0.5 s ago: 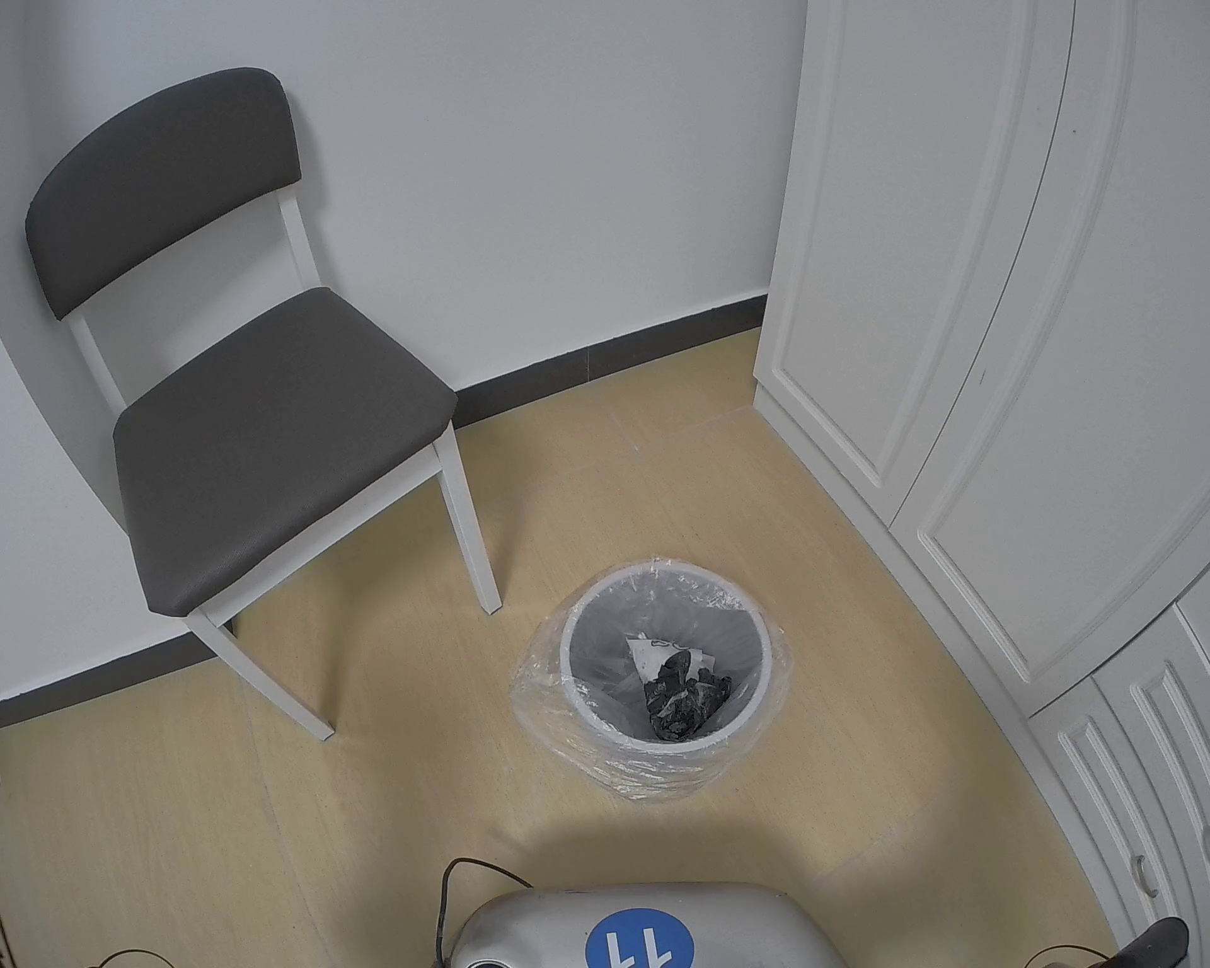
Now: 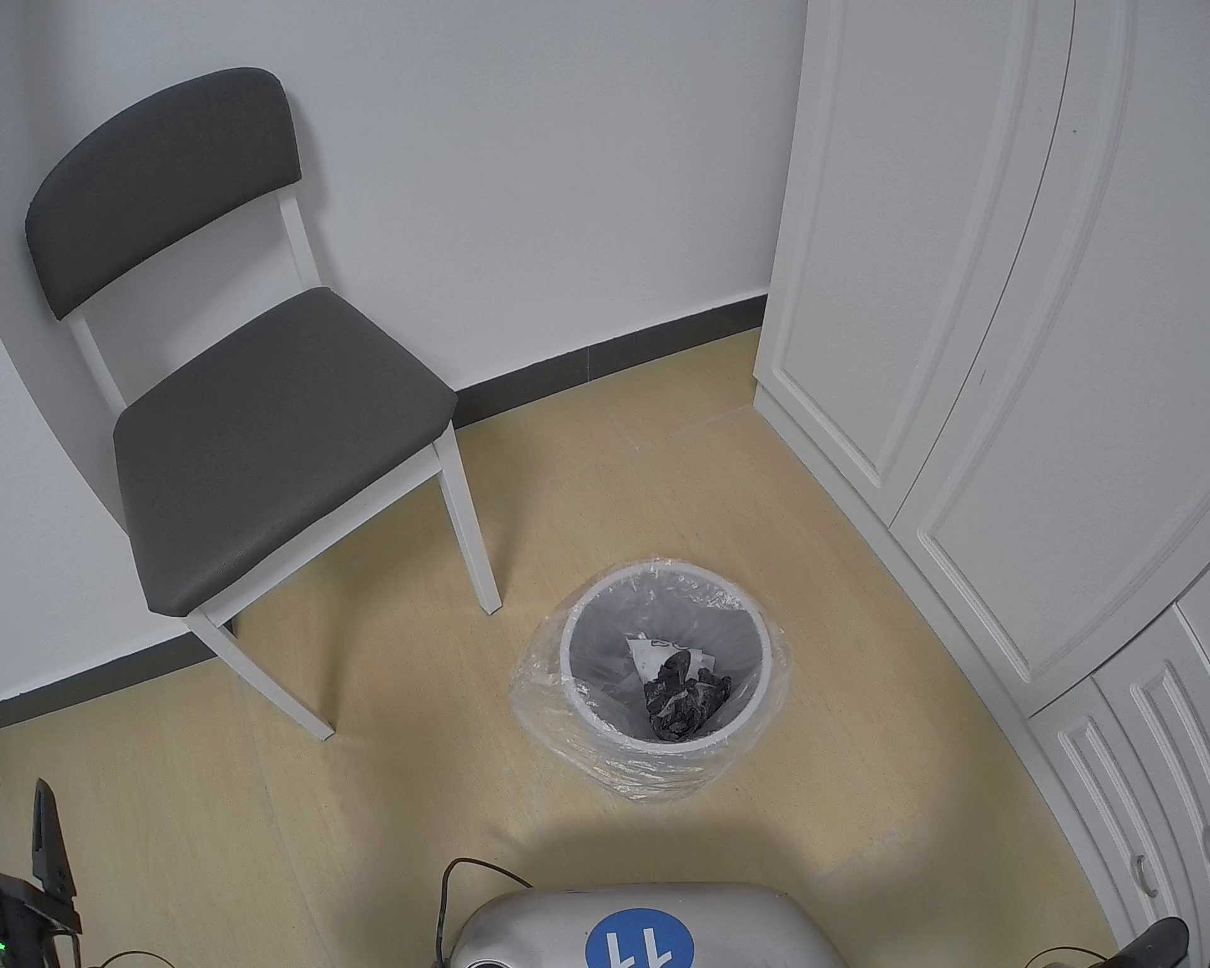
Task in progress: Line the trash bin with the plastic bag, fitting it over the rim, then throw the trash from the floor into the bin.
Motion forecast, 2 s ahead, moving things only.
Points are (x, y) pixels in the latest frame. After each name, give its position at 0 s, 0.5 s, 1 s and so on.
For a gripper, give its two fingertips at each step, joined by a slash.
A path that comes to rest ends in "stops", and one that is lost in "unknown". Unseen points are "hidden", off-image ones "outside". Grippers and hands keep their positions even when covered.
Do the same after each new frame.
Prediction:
robot's left gripper: outside/(43, 783) (21, 800)/(95, 820) (52, 811)/(136, 852) stops
robot's right gripper: outside outside (1181, 768)/outside (1147, 803)/(1205, 767) (1127, 824)/(1191, 781)

